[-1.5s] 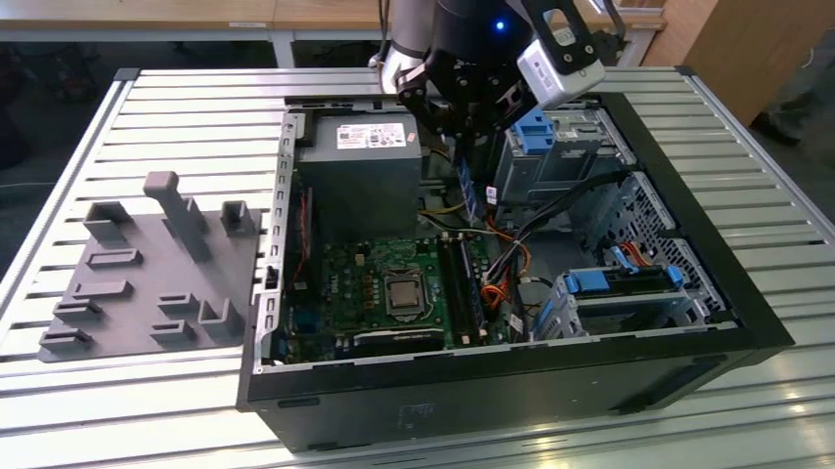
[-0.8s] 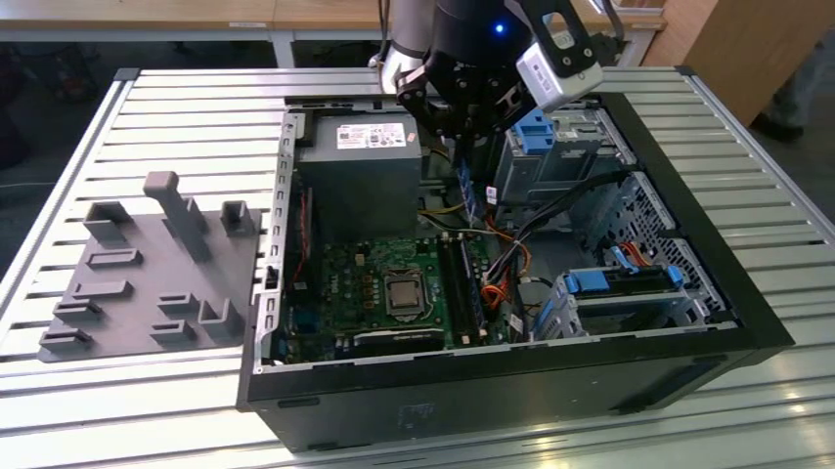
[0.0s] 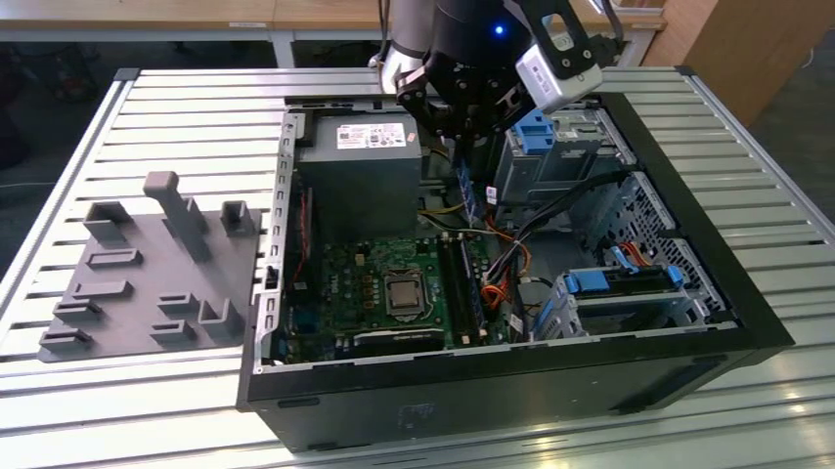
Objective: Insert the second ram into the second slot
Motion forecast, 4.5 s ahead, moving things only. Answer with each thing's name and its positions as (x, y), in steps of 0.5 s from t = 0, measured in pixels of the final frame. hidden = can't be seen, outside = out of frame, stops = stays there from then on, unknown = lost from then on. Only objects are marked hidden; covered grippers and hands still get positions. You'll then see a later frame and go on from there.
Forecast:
blue RAM stick: (461, 167) (461, 168) (461, 170) (460, 172) (460, 175) (459, 178) (458, 180) stops

